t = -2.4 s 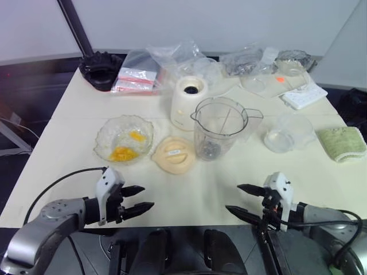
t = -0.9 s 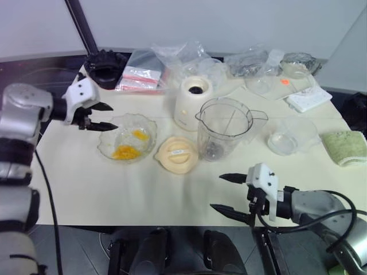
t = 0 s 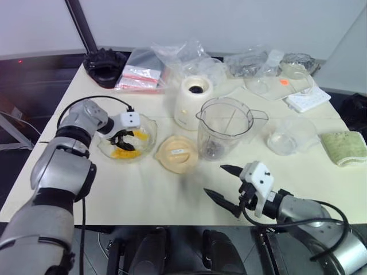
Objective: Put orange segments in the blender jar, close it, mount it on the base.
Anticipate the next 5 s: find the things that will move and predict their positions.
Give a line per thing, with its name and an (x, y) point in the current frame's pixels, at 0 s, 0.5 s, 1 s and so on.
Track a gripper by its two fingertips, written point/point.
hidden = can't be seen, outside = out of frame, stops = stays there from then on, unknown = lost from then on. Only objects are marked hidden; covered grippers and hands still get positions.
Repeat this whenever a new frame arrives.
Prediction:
orange segment: (124, 151) (124, 151) (124, 151) (119, 145) (125, 144) (127, 144) (127, 144) (130, 143) (122, 140) (121, 130) (126, 95)
left gripper: (134, 135)/(135, 150) (130, 139)/(130, 153) (131, 147)/(129, 151) (123, 139)/(122, 140) (122, 136)/(121, 138) (126, 132)/(128, 144) (128, 135)/(132, 150) (134, 142)/(134, 149) (127, 140)/(125, 142) (127, 128)/(125, 130) (132, 92)/(131, 94)
right gripper: (203, 188)/(220, 166) (205, 183)/(223, 164) (206, 183)/(225, 163) (209, 177)/(228, 157) (209, 173)/(227, 152) (214, 172)/(232, 151) (216, 173)/(235, 152) (219, 174)/(238, 153) (216, 172)/(235, 151) (222, 160)/(243, 141) (240, 151)/(264, 133)

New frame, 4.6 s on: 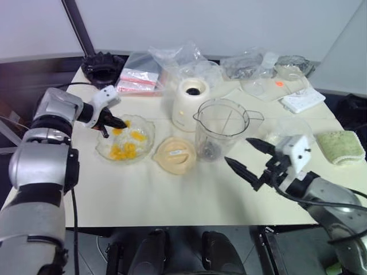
orange segment: (121, 128) (127, 87) (198, 74) (210, 119) (217, 147) stops
clear plastic measuring cup: (288, 133) (288, 133) (288, 133) (288, 133) (288, 133) (288, 133) (288, 133) (288, 133) (287, 133) (284, 131) (286, 118)
left gripper: (127, 125)/(126, 128) (133, 84)/(132, 86) (205, 70)/(204, 73) (221, 87)/(222, 102) (227, 97)/(230, 119) (211, 66)/(217, 88) (186, 124)/(191, 150) (183, 133)/(190, 158) (181, 133)/(190, 157) (179, 136)/(188, 160) (175, 135)/(183, 159)
right gripper: (224, 157)/(245, 139) (244, 149)/(268, 132) (251, 152)/(278, 136) (250, 153)/(279, 138) (248, 153)/(276, 139) (255, 158)/(286, 148) (298, 162)/(331, 161) (298, 148)/(327, 147) (295, 141)/(320, 140) (297, 136)/(312, 134) (306, 118)/(310, 117)

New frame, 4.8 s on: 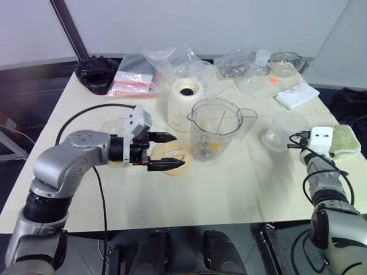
clear plastic measuring cup: (285, 131) (288, 98) (283, 69) (263, 60) (247, 69) (239, 77) (237, 80) (234, 84) (246, 70) (304, 48) (295, 104)
left gripper: (177, 139)/(186, 163) (171, 131)/(180, 154) (167, 123)/(176, 145) (164, 118)/(174, 139) (165, 117)/(174, 138) (166, 118)/(175, 139) (166, 118)/(175, 139) (166, 118)/(175, 139) (167, 118)/(176, 140) (175, 121)/(183, 144) (176, 128)/(184, 150)
right gripper: (303, 133)/(306, 132) (311, 96)/(315, 95) (309, 61)/(312, 61) (288, 44)/(291, 44) (268, 50)/(271, 47) (257, 55)/(261, 50) (255, 56)/(259, 50) (251, 59)/(255, 54) (268, 52)/(272, 49) (335, 53)/(339, 51) (317, 109)/(321, 109)

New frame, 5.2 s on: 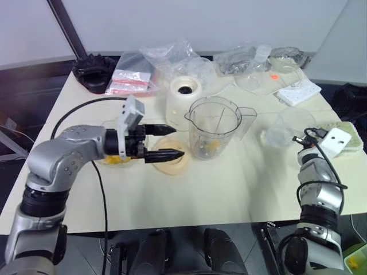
clear plastic measuring cup: (291, 127) (285, 132) (285, 133) (289, 137) stops
beige blender lid: (174, 155) (174, 155) (174, 155) (174, 155) (174, 155) (175, 155) (176, 155) (168, 150) (178, 123) (213, 81) (226, 107)
left gripper: (177, 131)/(185, 153) (176, 130)/(185, 152) (176, 131)/(185, 153) (158, 137)/(162, 159) (175, 143)/(175, 162) (179, 146)/(178, 160) (179, 149)/(179, 157) (171, 144)/(171, 152) (181, 116)/(182, 125) (215, 73)/(216, 83) (229, 100)/(228, 109)
right gripper: (310, 131)/(314, 132) (298, 136)/(317, 139) (295, 150)/(320, 153) (296, 166)/(326, 172) (272, 173)/(297, 168) (260, 165)/(286, 156) (251, 160)/(276, 149) (249, 158)/(274, 146) (245, 152)/(267, 141) (241, 147)/(264, 137) (234, 146)/(258, 139)

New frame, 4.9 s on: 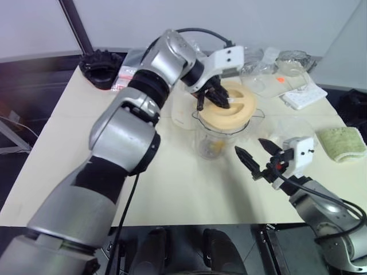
orange segment: (217, 147) (217, 147) (217, 147) (217, 147) (218, 148) (220, 150) (220, 150) (218, 149) (220, 148) (230, 117) (215, 56)
beige blender lid: (227, 105) (223, 113) (220, 116) (220, 119) (220, 120) (223, 121) (223, 121) (223, 121) (224, 118) (237, 76) (224, 4)
clear blender jar: (221, 127) (221, 127) (221, 127) (221, 129) (221, 131) (224, 132) (224, 133) (223, 132) (225, 130) (235, 95) (218, 33)
left gripper: (229, 99)/(229, 108) (226, 107)/(225, 116) (223, 110)/(223, 119) (223, 112)/(222, 121) (223, 114)/(222, 123) (226, 114)/(226, 122) (227, 113)/(229, 123) (222, 108)/(227, 125) (188, 98)/(197, 114) (165, 102)/(179, 117) (142, 89)/(160, 102)
right gripper: (235, 146)/(258, 139) (234, 145)/(258, 139) (237, 135)/(260, 130) (240, 129)/(257, 125) (243, 127)/(252, 125) (246, 128)/(252, 126) (246, 128)/(253, 126) (247, 127)/(253, 125) (249, 124)/(254, 122) (260, 91)/(264, 89) (247, 18)/(251, 15)

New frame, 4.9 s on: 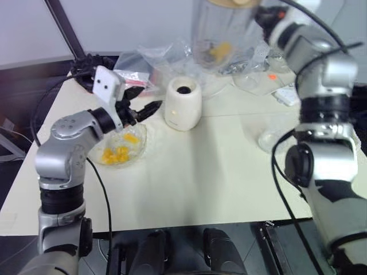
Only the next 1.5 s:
orange segment: (221, 52) (192, 73) (192, 78) (191, 82)
beige blender lid: (232, 1) (189, 17) (187, 23) (186, 29)
clear blender jar: (225, 29) (189, 52) (188, 55) (188, 59)
left gripper: (145, 88)/(163, 101) (129, 92)/(149, 104) (132, 94)/(151, 105) (135, 96)/(154, 107)
right gripper: (255, 13)/(259, 10) (214, 37)/(219, 36) (212, 47)/(222, 41) (209, 57)/(225, 46)

